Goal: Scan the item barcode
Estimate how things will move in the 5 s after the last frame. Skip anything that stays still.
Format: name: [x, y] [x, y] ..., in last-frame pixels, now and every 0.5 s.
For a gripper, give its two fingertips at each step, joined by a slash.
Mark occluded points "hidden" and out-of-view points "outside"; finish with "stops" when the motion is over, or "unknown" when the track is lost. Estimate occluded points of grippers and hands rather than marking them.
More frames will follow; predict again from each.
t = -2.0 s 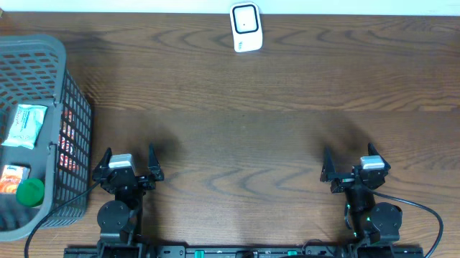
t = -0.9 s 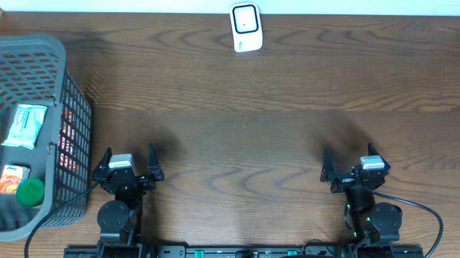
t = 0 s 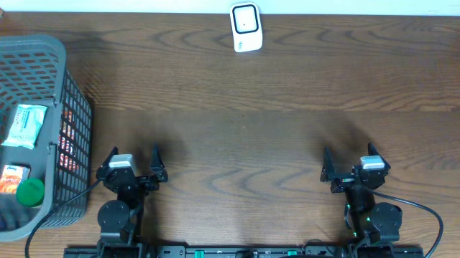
robot's left gripper: [117, 146]/[155, 145] [126, 145]/[165, 149] [134, 139]/[174, 147] [34, 120]/[88, 96] outside [2, 203]/[17, 162] [24, 212]/[31, 174] [29, 210]/[34, 173] [34, 211]/[39, 175] [45, 209]/[49, 186] outside

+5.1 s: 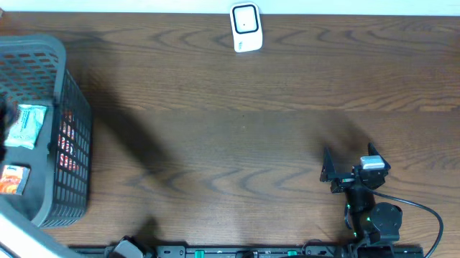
red candy bar: [68, 140] [68, 140] [68, 140] [68, 140] [68, 140] [68, 140] [68, 140] [68, 140] [68, 140] [62, 139] [44, 119]
robot's left gripper: outside/[2, 93] [160, 90]/[180, 71] [224, 123]/[237, 104] [237, 137]/[243, 113] [229, 127]/[242, 96] [39, 109]/[53, 62] outside/[8, 101] [31, 135]/[62, 113] [45, 148]/[75, 130] [68, 148]/[70, 147] [1, 105]/[3, 103]

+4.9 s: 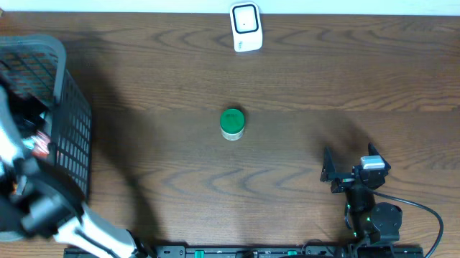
red candy bar: [39, 132] [63, 68] [256, 100] [279, 132] stops
robot's left gripper: [31, 124]/[33, 123] [105, 73]/[107, 72] [270, 114]/[271, 115] [277, 132]/[282, 138] [264, 81]/[285, 103] outside/[11, 86] outside outside/[7, 151] [4, 186]/[16, 154] [9, 195]/[17, 162] [7, 187]/[14, 162]

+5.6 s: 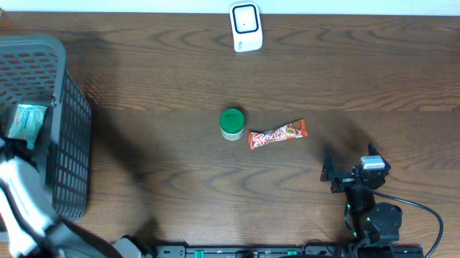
small orange packet: hidden [73, 85] [206, 124] hidden hidden hidden hidden [193, 129] stops
robot's left gripper: outside/[2, 146] [74, 89]/[92, 78] [197, 120]/[220, 129] [215, 135]/[235, 146] [204, 134]/[222, 145] [171, 117]/[192, 115] [185, 129]/[208, 124] [157, 87]/[196, 79] outside/[16, 87] [0, 143]/[8, 105] [21, 149]/[28, 115]

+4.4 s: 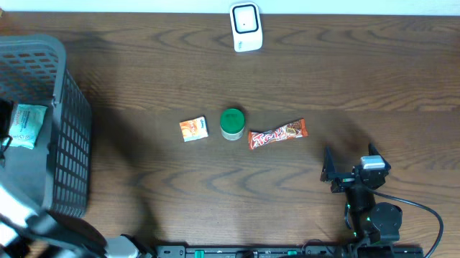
light teal wipes pack: [25, 126] [25, 126] [25, 126] [21, 125] [28, 126] [34, 126] [34, 123] [31, 119] [11, 111] [92, 100] [241, 87]
robot's left gripper: outside/[4, 104] [18, 146]/[24, 112] [21, 151]/[27, 118] [31, 138]/[31, 137] outside [9, 155]/[12, 123] [35, 153]/[38, 124] [34, 124]/[34, 120] [35, 125]/[35, 123] [11, 95]/[11, 93] [233, 80]/[235, 80]

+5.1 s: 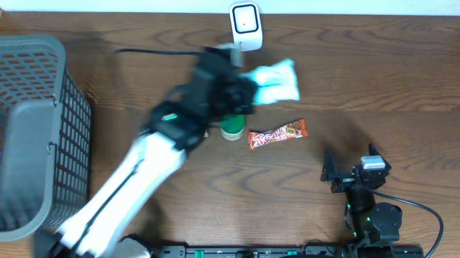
red candy bar: [277, 134] [277, 134] hidden hidden [261, 128] stops
light teal wipes pack: [270, 85] [312, 128] [308, 138] [297, 129] [292, 123] stops
robot's left gripper: [259, 83]/[261, 83] [317, 124]/[319, 125] [305, 143]/[306, 143] [284, 123]/[288, 122] [274, 113]/[303, 112] [199, 32]/[243, 36] outside outside outside outside outside
robot's right gripper: [329, 147]/[368, 144] [329, 147]/[368, 144] [329, 147]/[368, 144] [329, 147]/[368, 144] [329, 147]/[368, 144] [329, 147]/[368, 144] [329, 147]/[368, 144] [329, 147]/[368, 144] [329, 147]/[368, 144] [329, 147]/[368, 144] [313, 154]/[345, 146]

